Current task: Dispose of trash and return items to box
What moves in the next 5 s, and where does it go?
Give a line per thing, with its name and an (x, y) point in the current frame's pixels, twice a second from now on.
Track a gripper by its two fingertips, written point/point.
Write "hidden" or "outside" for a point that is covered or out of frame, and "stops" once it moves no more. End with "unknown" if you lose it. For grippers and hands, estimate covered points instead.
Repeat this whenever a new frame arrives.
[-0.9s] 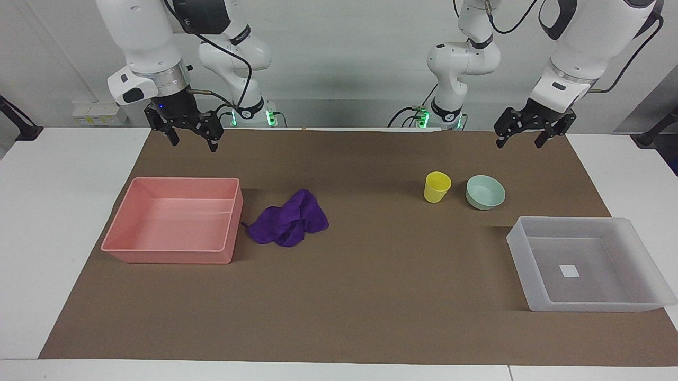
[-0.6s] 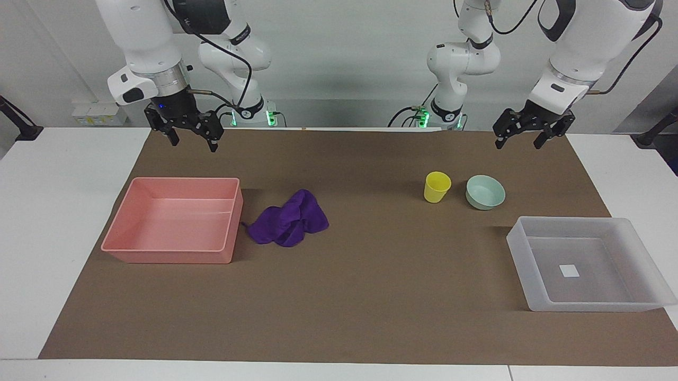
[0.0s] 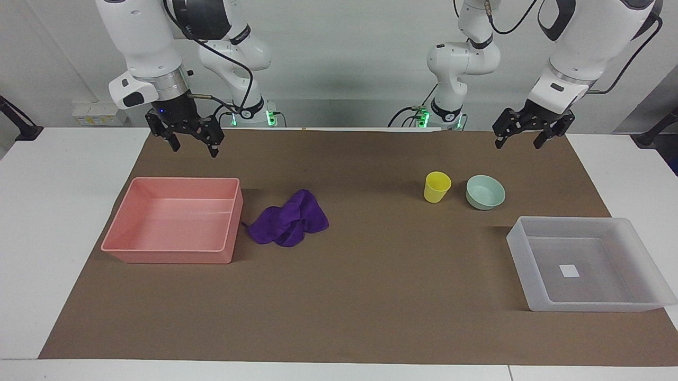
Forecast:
purple cloth: (287, 219) (287, 219) (287, 219) (287, 219) (287, 219) (288, 220) (289, 218) (259, 203) (191, 190) (186, 204) (185, 220)
pale green bowl: (485, 192) (485, 192) (485, 192) (485, 190) (484, 187) (490, 181) (524, 184) (574, 228) (563, 265) (558, 262) (562, 266)
robot's left gripper: (500, 146)/(536, 145) (499, 143)/(534, 143) (502, 166)/(530, 164) (485, 189)/(509, 188) (487, 191)/(496, 191) (509, 181)/(509, 181) (567, 198)/(568, 198) (593, 252)/(593, 252) (577, 259)/(582, 258) (577, 253)/(605, 250) (536, 204)/(567, 203)
robot's right gripper: (179, 149)/(214, 154) (192, 173)/(226, 178) (236, 195)/(266, 200) (267, 213)/(292, 223) (276, 218)/(298, 229) (284, 219)/(297, 224) (271, 202)/(272, 202) (229, 180)/(229, 180) (174, 177)/(175, 177) (162, 178)/(167, 182) (150, 165)/(176, 177)

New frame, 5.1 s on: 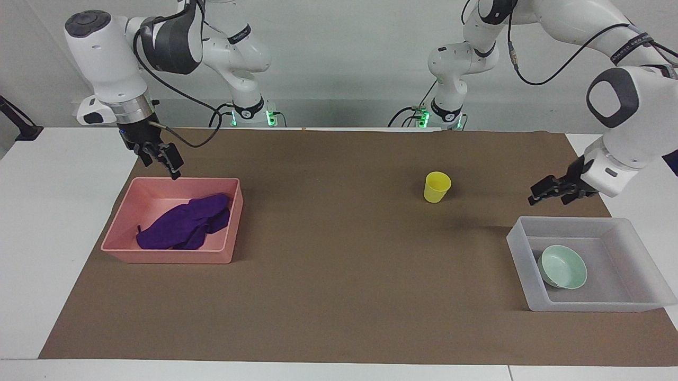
yellow cup: (436, 187) (436, 187) (436, 187) (436, 187) (455, 189) (527, 194) (585, 223) (590, 248) (567, 263) stops
robot's left gripper: (518, 198)/(549, 198) (449, 182)/(479, 184) (438, 186)/(459, 187) (446, 189)/(447, 189) (477, 182)/(478, 182) (538, 188)/(539, 188) (595, 216)/(596, 215) (599, 241)/(599, 240) (572, 252)/(577, 250) (582, 245)/(606, 238) (526, 180)/(563, 178)
robot's right gripper: (148, 160)/(175, 172) (158, 132)/(193, 141) (162, 132)/(198, 139) (158, 133)/(195, 138) (155, 136)/(193, 141) (159, 136)/(196, 141) (164, 137)/(201, 140) stops

